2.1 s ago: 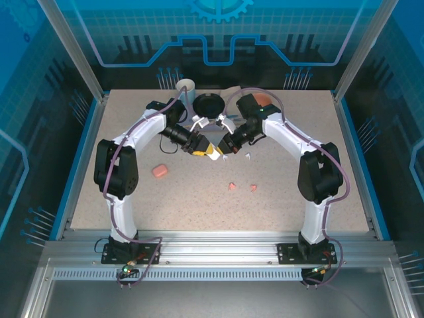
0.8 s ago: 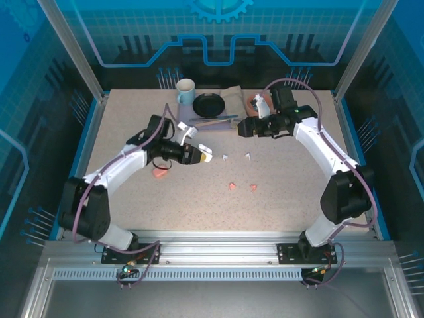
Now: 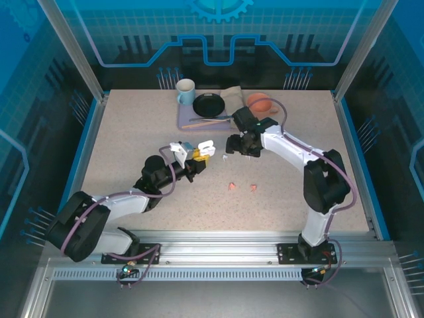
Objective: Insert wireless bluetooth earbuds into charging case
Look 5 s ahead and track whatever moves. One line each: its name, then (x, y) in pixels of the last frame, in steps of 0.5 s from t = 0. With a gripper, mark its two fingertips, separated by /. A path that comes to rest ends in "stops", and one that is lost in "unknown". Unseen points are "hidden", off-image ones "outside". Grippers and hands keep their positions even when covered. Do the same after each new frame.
robot's right gripper: (232, 149)/(248, 152) (223, 145)/(238, 149) (222, 151)/(236, 154) (219, 153)/(231, 155) (220, 155)/(230, 157) (221, 155)/(229, 157) (222, 155)/(228, 156) (224, 155)/(229, 156) (230, 151)/(234, 152) (235, 128)/(240, 130) (235, 119)/(240, 120)

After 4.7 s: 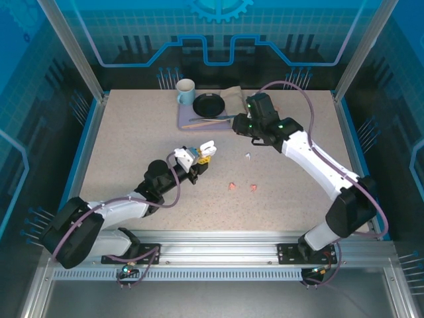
white charging case: (207, 149) (210, 140) (208, 133) (208, 133) (209, 132) (210, 130) (210, 129) (210, 131) (210, 135) (211, 138) (210, 141)
robot's left gripper: (206, 150)/(210, 154) (209, 142)/(213, 145) (209, 135)/(213, 138) (209, 134)/(213, 137) (210, 134)/(213, 137) (210, 134)/(214, 137) (210, 132)/(214, 135) (210, 131)/(214, 134) (210, 131)/(213, 134) (209, 138)/(213, 142) (208, 144)/(212, 148)
robot's right gripper: (237, 122)/(242, 123) (228, 120)/(233, 121) (214, 123)/(218, 123) (207, 126)/(211, 126) (208, 128)/(211, 128) (210, 129)/(213, 128) (212, 129)/(214, 129) (209, 131)/(214, 130) (208, 125)/(221, 124) (249, 110)/(265, 118) (240, 143)/(255, 144)

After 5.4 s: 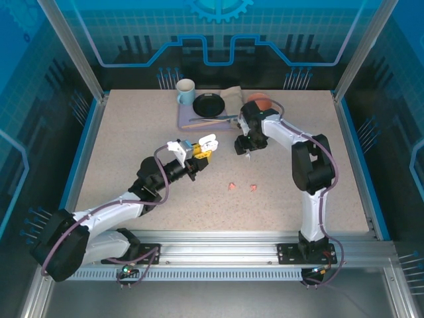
robot's right gripper: (241, 151)/(253, 149) (241, 155)/(252, 152) (243, 156)/(252, 154) (243, 156)/(250, 154) (244, 156)/(250, 155) (243, 156)/(252, 154) (245, 155)/(251, 155) (245, 152)/(250, 152) (247, 151)/(251, 151) (248, 136)/(253, 136) (246, 120)/(251, 119)

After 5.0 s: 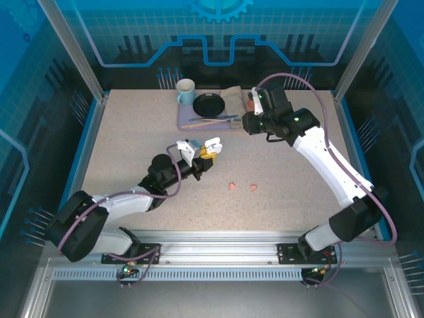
white charging case: (213, 146) (217, 137) (219, 133) stops
white earbud: (210, 149) (214, 140) (216, 136) stops
robot's left gripper: (212, 148)/(216, 151) (217, 137)/(220, 141) stops
robot's right gripper: (246, 120)/(251, 119) (237, 118)/(242, 117) (227, 122)/(232, 120) (225, 123)/(229, 120) (223, 127)/(228, 124) (224, 126)/(228, 124) (225, 126)/(228, 124) (224, 127)/(227, 125) (221, 129)/(224, 127) (224, 127)/(227, 125) (229, 123)/(232, 121)

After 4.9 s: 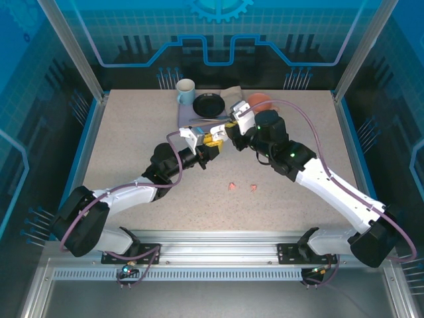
white charging case: (219, 133) (219, 134) (220, 134) (220, 134) (221, 135) (222, 135) (224, 138) (225, 138) (226, 139) (230, 139) (230, 143)
robot's left gripper: (219, 136)/(222, 139) (219, 136)/(222, 139) (219, 136)/(222, 140) (220, 135)/(223, 139) (220, 135)/(223, 138) (220, 135)/(223, 139) (223, 140)/(226, 145) (225, 139)/(227, 143) (225, 139)/(227, 143) (229, 143)/(233, 144) (231, 147)/(235, 146)
robot's right gripper: (228, 123)/(231, 121) (228, 125)/(231, 123) (228, 128)/(230, 126) (229, 129)/(231, 127) (224, 135)/(229, 131) (240, 111)/(256, 105) (223, 118)/(233, 116) (218, 126)/(224, 125) (226, 135)/(231, 132) (246, 132)/(258, 136) (251, 137)/(263, 142)

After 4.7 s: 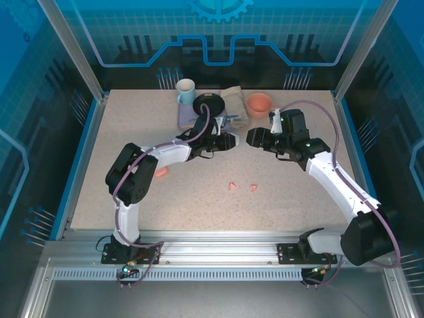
white charging case: (232, 140) (229, 145) stops
pink charging case: (160, 171) (160, 171) (160, 171) (160, 171) (160, 171) (160, 171) (160, 171) hidden hidden (197, 185) (197, 185)
robot's left gripper: (232, 140)/(236, 140) (228, 147)/(234, 145) (213, 148)/(232, 143) (162, 133)/(183, 125) (122, 156)/(138, 138) (119, 158)/(133, 139) (118, 160)/(132, 141) (117, 160)/(131, 141) (121, 158)/(136, 140) (137, 156)/(152, 140) (137, 152)/(153, 137)
robot's right gripper: (249, 135)/(261, 140) (251, 137)/(264, 143) (253, 144)/(268, 149) (205, 151)/(224, 148) (157, 167)/(175, 158) (154, 174)/(172, 164) (153, 173)/(170, 164) (156, 170)/(169, 165) (180, 178)/(192, 174) (190, 187)/(206, 182) (188, 184)/(204, 180)

